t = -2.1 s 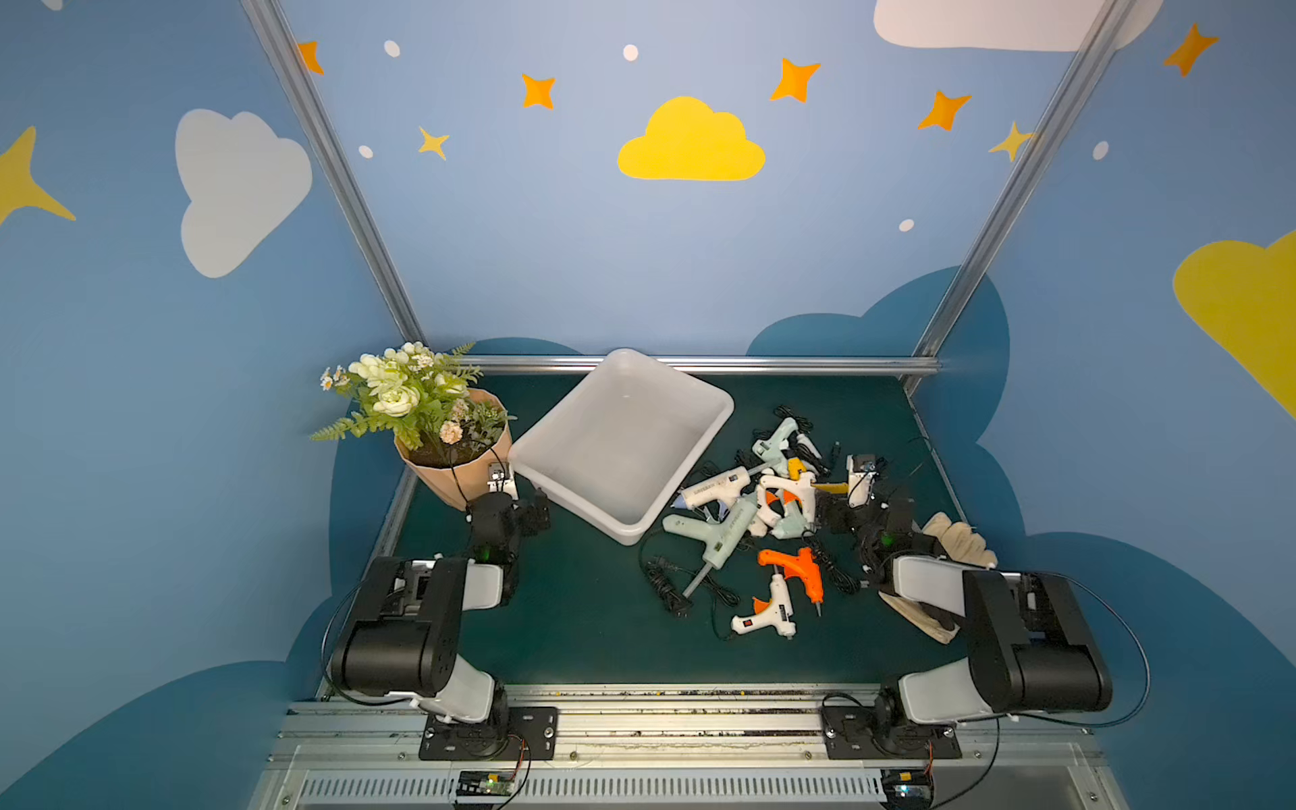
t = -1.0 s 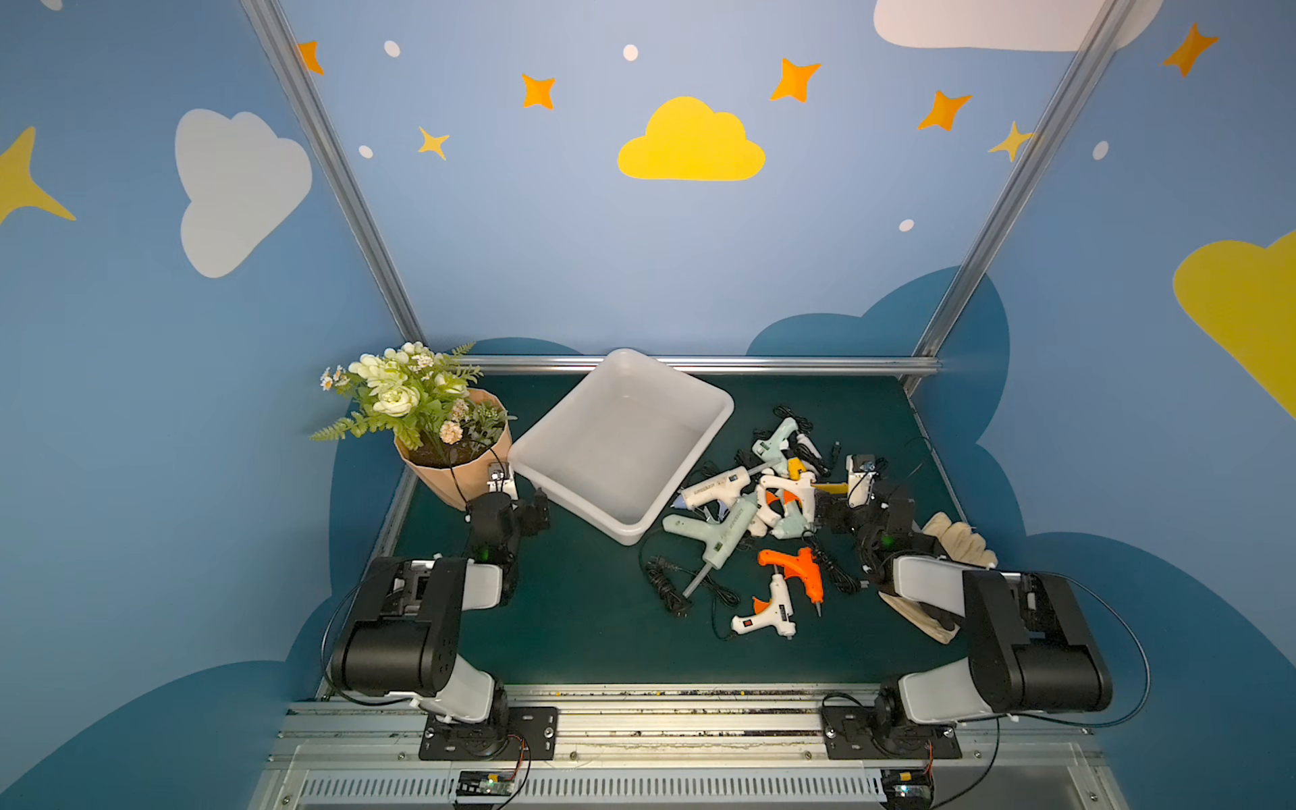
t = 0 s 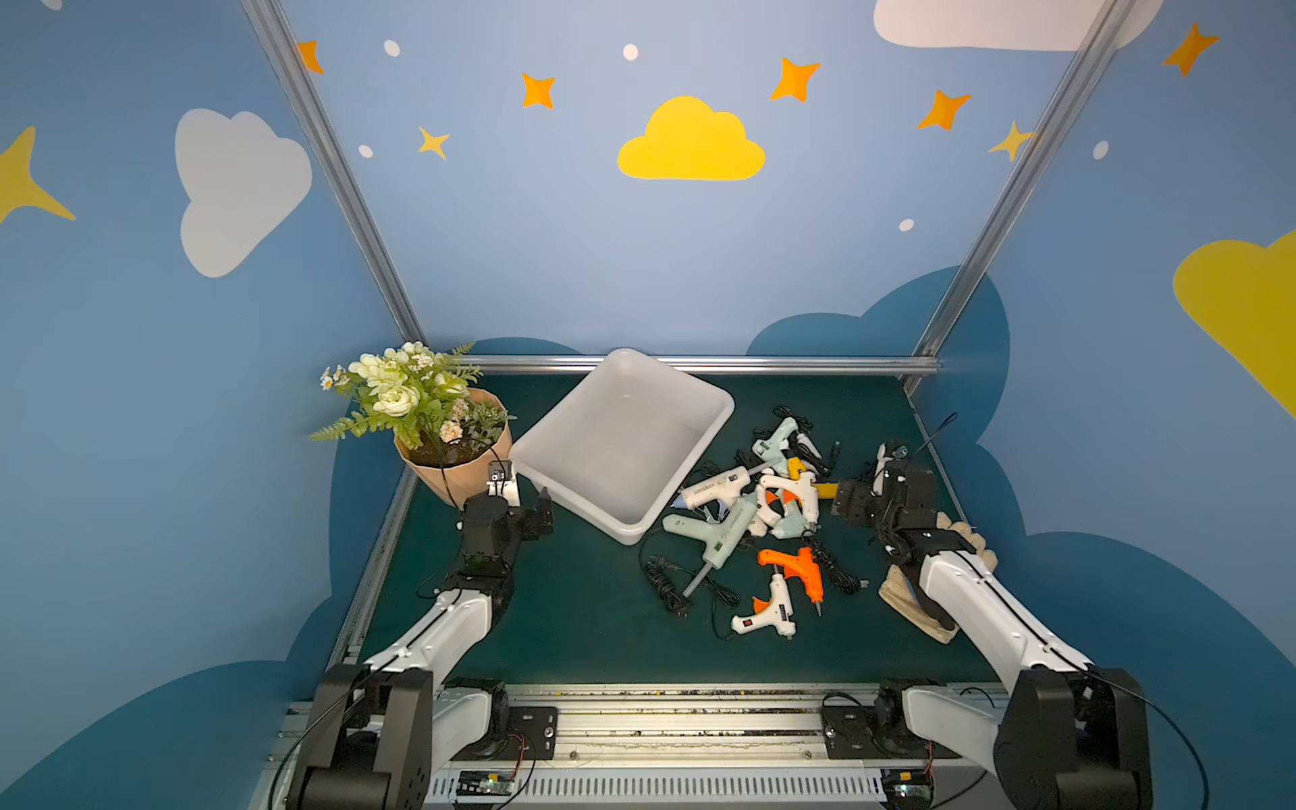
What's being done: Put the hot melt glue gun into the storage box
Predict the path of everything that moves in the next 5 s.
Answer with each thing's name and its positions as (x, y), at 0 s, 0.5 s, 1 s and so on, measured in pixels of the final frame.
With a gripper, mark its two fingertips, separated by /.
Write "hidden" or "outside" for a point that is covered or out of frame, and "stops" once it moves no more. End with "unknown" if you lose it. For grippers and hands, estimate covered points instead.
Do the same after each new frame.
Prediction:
large mint green glue gun: (717, 535) (717, 535) (717, 535) (717, 535) (716, 534) (713, 528) (746, 508) (780, 472) (779, 446) stops
robot's left gripper: (494, 490)/(545, 489) (494, 490)/(547, 484) (506, 485)/(555, 474) (539, 493)/(585, 483) (537, 496)/(583, 485) (538, 499)/(584, 488) (562, 476)/(606, 475) (646, 462)/(678, 494) (711, 455)/(724, 500) (743, 456)/(751, 492) (742, 460)/(747, 481)
robot's right gripper: (841, 487)/(891, 496) (772, 530)/(816, 541) (737, 552)/(772, 567) (721, 545)/(749, 557) (699, 541)/(720, 550) (701, 539)/(718, 544) (743, 523)/(761, 525) (782, 479)/(800, 479) (768, 465)/(782, 464) stops

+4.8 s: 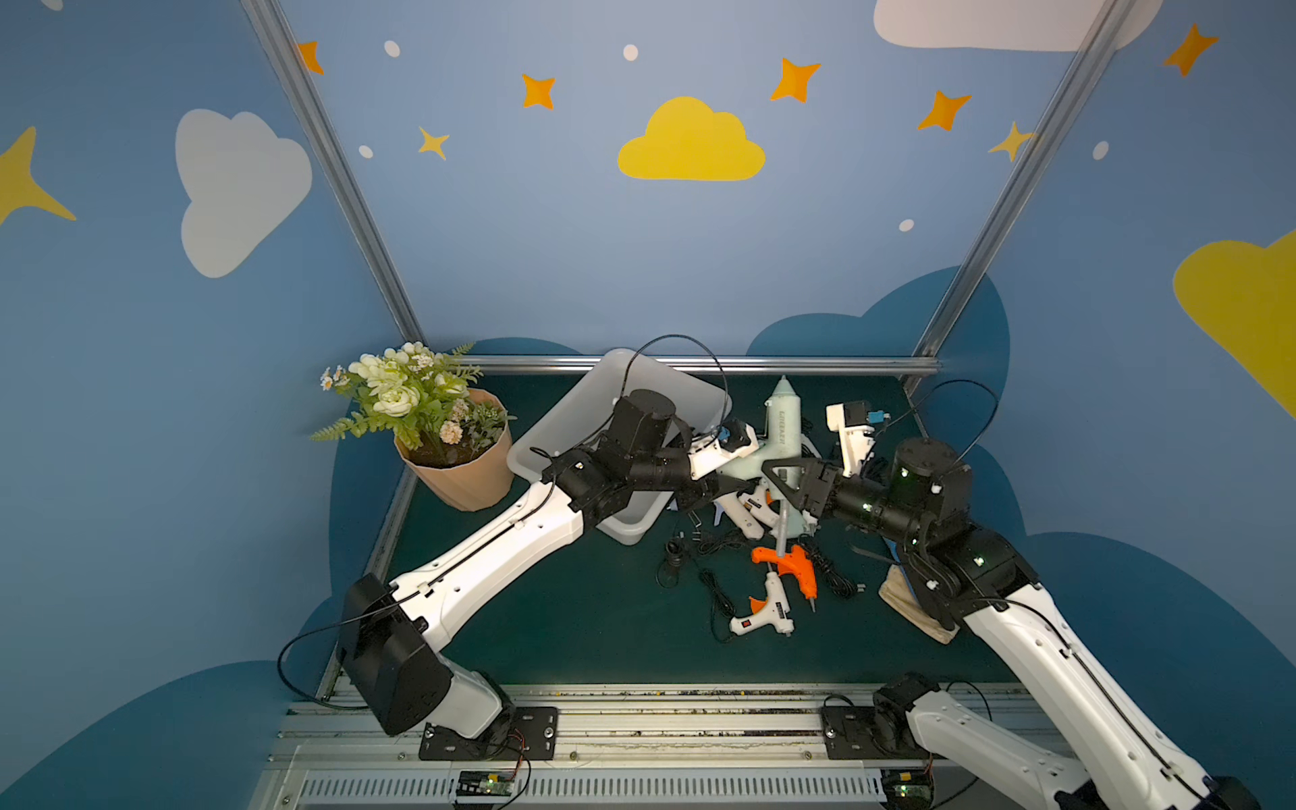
large mint green glue gun: (770, 446) (774, 437) (695, 332) (669, 339) (643, 345) (641, 363) (645, 384) (648, 405) (636, 420) stops
robot's left gripper: (740, 459)/(746, 481) (743, 452)/(750, 472) (666, 359)/(682, 372) (610, 312)/(627, 319) (618, 362)/(633, 367) (640, 385)/(654, 390) (639, 417)/(652, 420) (640, 423)/(653, 425) (634, 419)/(671, 426) (618, 348)/(665, 355) (598, 437)/(644, 436)
robot's right gripper: (765, 465)/(777, 465) (770, 454)/(787, 454) (828, 446)/(869, 446) (806, 484)/(854, 497) (797, 514)/(846, 530) (796, 543)/(845, 562) (799, 553)/(847, 576) (795, 553)/(844, 574) (795, 557)/(843, 576) (782, 567)/(824, 577) (773, 599)/(796, 604)

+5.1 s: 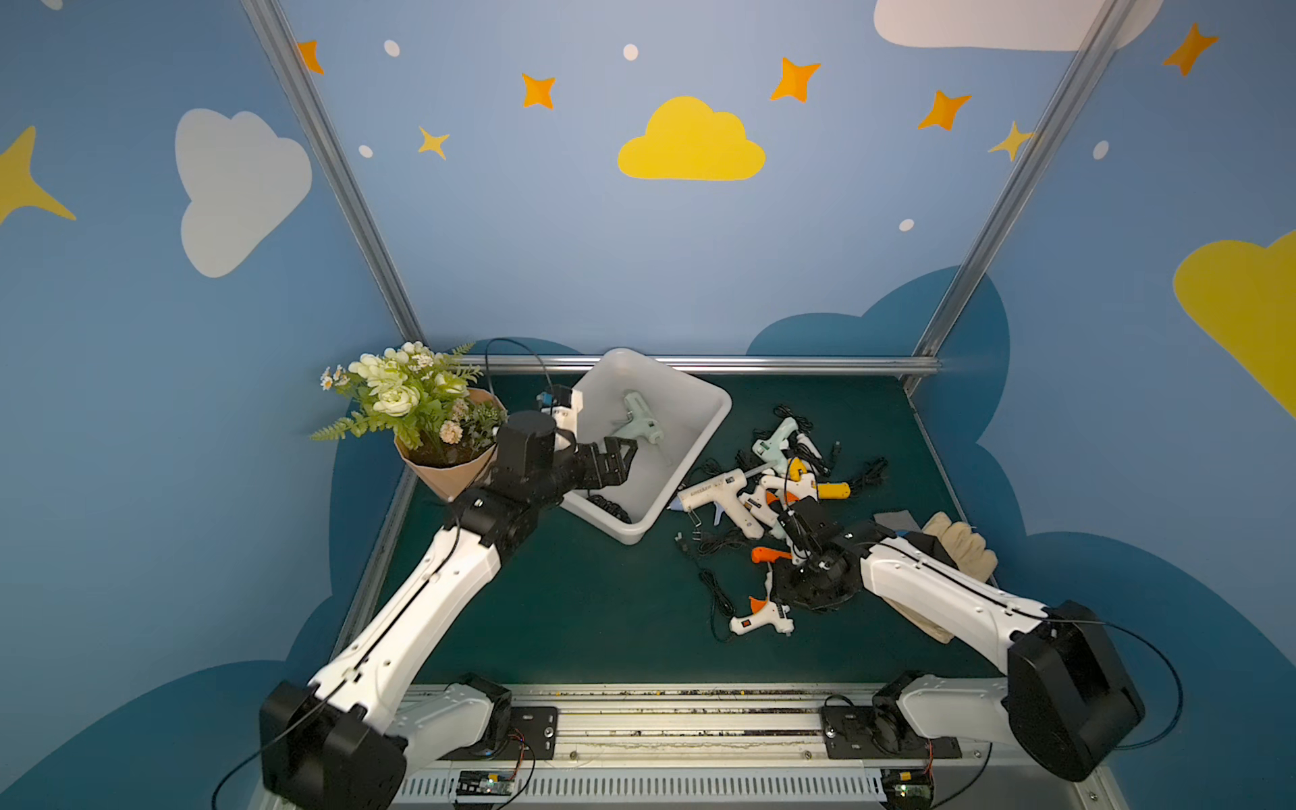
white glue gun with orange trigger: (770, 612) (770, 612) (763, 616) (778, 583) (791, 551) (791, 530) (788, 520) (783, 520) (778, 520) stops
robot's left gripper: (588, 447)/(633, 445) (560, 457)/(606, 452) (561, 457)/(607, 452) (605, 458)/(646, 466) (704, 515)/(725, 538) (746, 548)/(763, 572) (748, 531)/(771, 555) (725, 500)/(756, 527) (743, 516)/(768, 538) (752, 522)/(766, 535) (758, 526)/(763, 531)
robot's right gripper: (772, 597)/(791, 601) (764, 585)/(788, 590) (767, 590)/(782, 591) (784, 546)/(800, 547) (812, 512)/(829, 513) (811, 494)/(828, 496) (812, 490)/(829, 493) (803, 490)/(819, 492) (792, 490)/(808, 492) stops

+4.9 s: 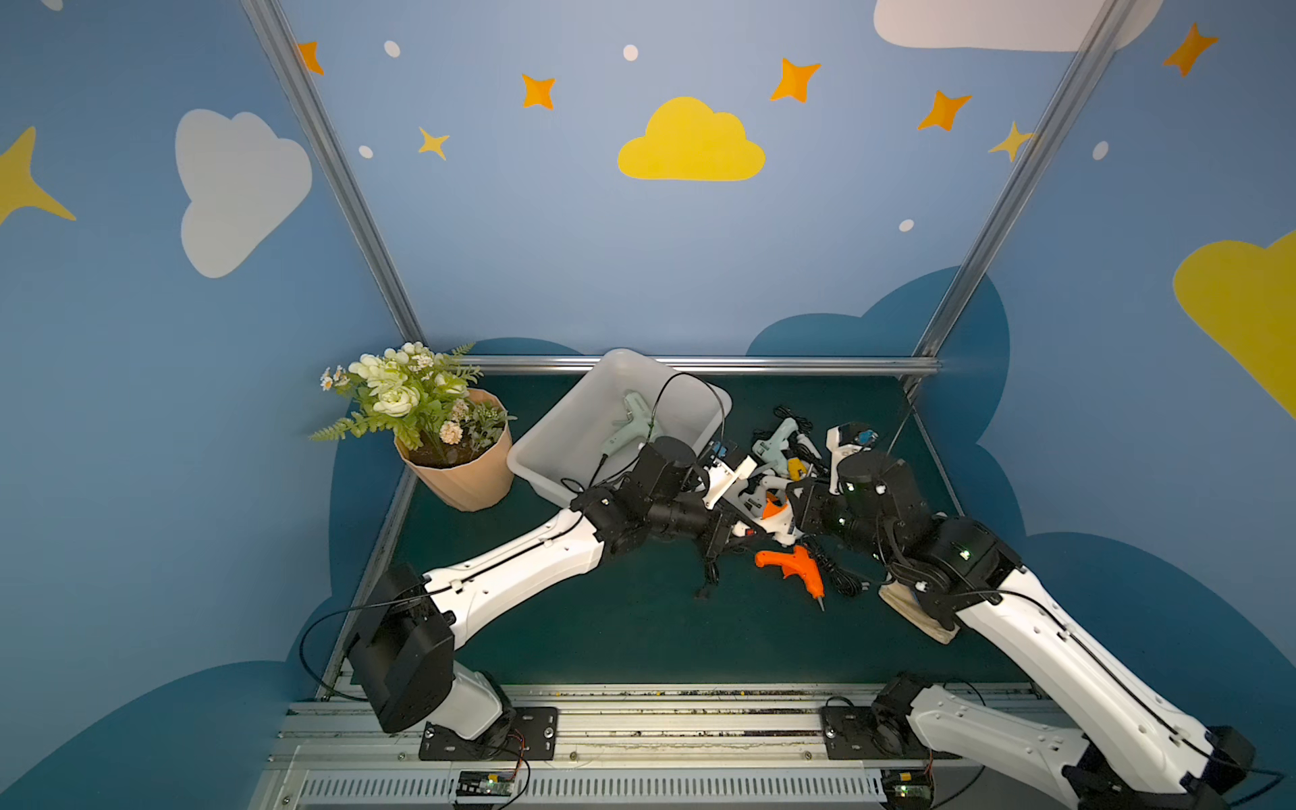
white glue gun with orange trigger: (772, 520) (765, 514) (709, 417) (684, 410) (660, 404) (638, 416) (635, 451) (638, 468) stops
robot's left gripper: (758, 527)/(763, 532) (749, 515)/(755, 519) (694, 436)/(700, 436) (647, 346)/(653, 345) (651, 406)/(656, 404) (637, 430)/(643, 427) (619, 448)/(636, 438) (595, 435)/(634, 415) (614, 468)/(657, 457) (589, 485)/(632, 473) (589, 482)/(632, 469)
robot's right gripper: (789, 487)/(804, 489) (782, 483)/(818, 488) (799, 472)/(852, 483) (794, 495)/(846, 510) (801, 506)/(851, 526) (793, 514)/(841, 535) (791, 519)/(839, 541) (800, 537)/(842, 558) (812, 532)/(838, 547) (802, 513)/(822, 523) (798, 510)/(819, 519)

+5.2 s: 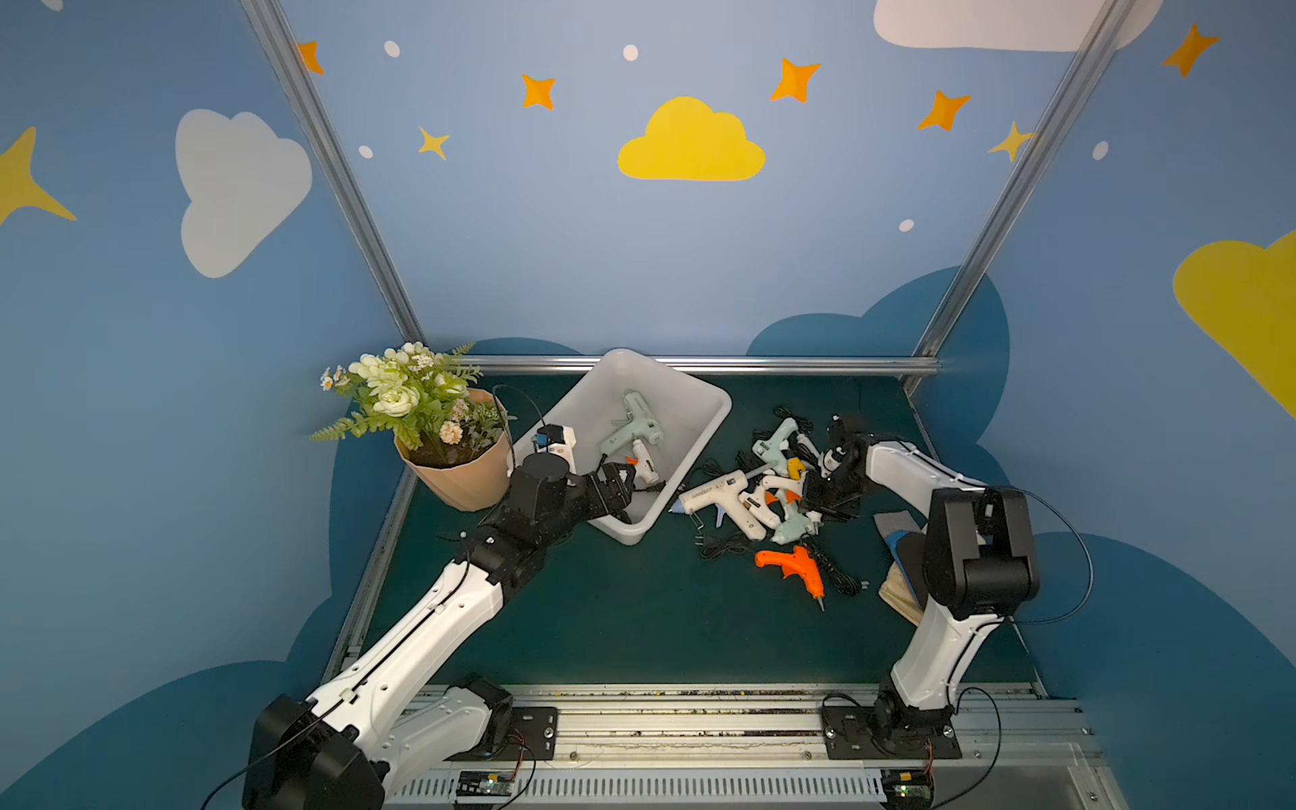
white glue gun with orange trigger: (792, 492) (798, 486) (805, 477) (812, 467) (812, 462) (784, 474) (780, 474) (774, 473) (772, 469) (733, 439) (648, 398)
robot's left gripper: (590, 481)/(632, 469) (588, 481)/(631, 468) (594, 479)/(636, 469) (626, 471)/(666, 477) (716, 463)/(733, 491) (735, 419)/(749, 454) (743, 450)/(754, 476) (740, 471)/(748, 488) (742, 476)/(746, 484) (707, 446)/(714, 451) (624, 414)/(633, 413)
robot's right gripper: (799, 510)/(818, 516) (806, 510)/(819, 512) (830, 500)/(844, 502) (836, 490)/(850, 492) (814, 496)/(828, 496) (791, 504)/(804, 502) (784, 503)/(797, 500) (781, 503)/(794, 499) (781, 501)/(794, 496) (781, 498)/(834, 484) (796, 496)/(852, 488)

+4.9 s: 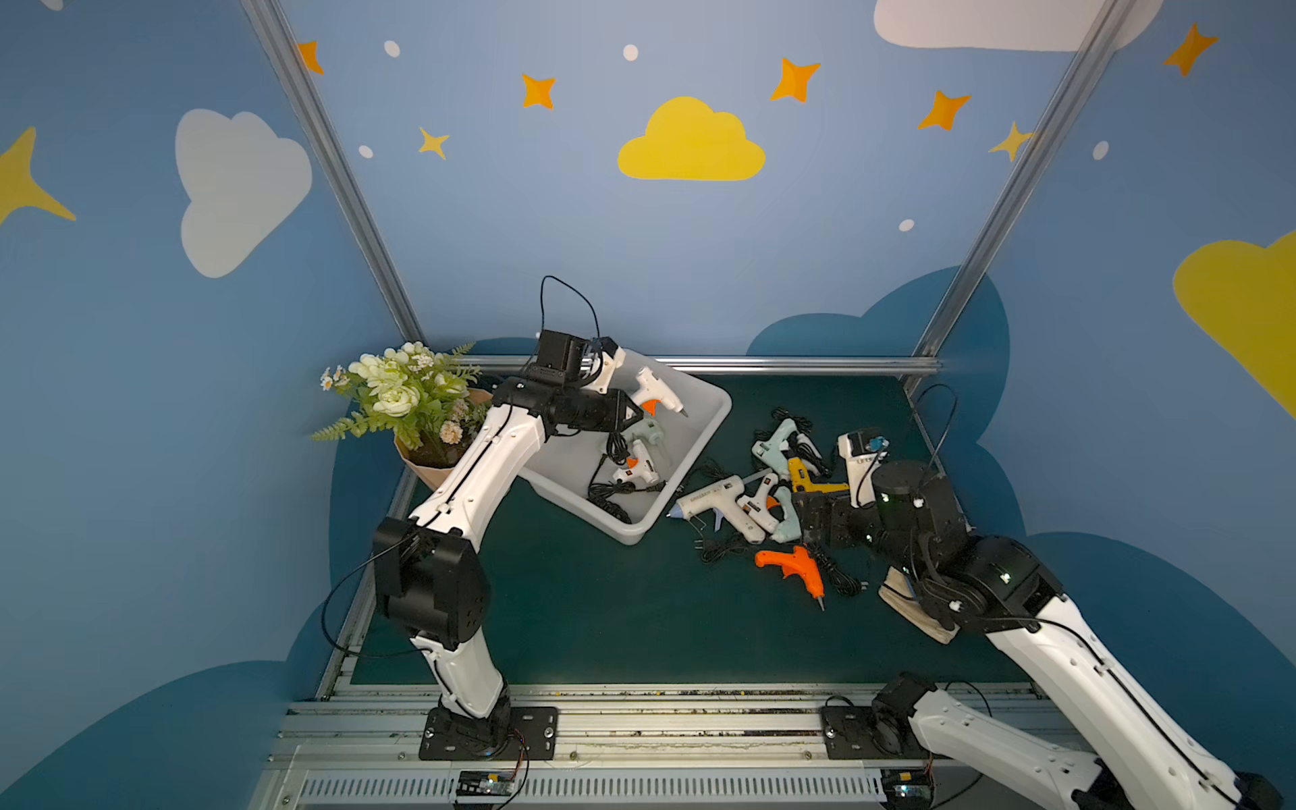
white glue gun with orange trigger: (652, 395) (632, 411) (617, 418) (620, 435) stops
yellow glue gun: (814, 484) (814, 484) (814, 484) (814, 484) (814, 484) (814, 484) (814, 484) (814, 484) (821, 490) (828, 495) (835, 502)
robot's left gripper: (631, 414)/(641, 414) (616, 426)/(625, 424) (607, 426)/(617, 425) (593, 439)/(617, 438) (577, 421)/(623, 418) (591, 455)/(636, 448) (585, 490)/(626, 478) (584, 489)/(625, 477) (584, 486)/(625, 475) (584, 486)/(625, 474) (603, 485)/(642, 478)
robot's right gripper: (794, 496)/(850, 487) (804, 496)/(862, 491) (814, 503)/(872, 501) (814, 500)/(872, 499) (811, 502)/(866, 505) (806, 518)/(842, 526) (793, 498)/(812, 503) (780, 504)/(799, 507) (777, 510)/(789, 512) (776, 503)/(787, 502) (785, 478)/(798, 478)

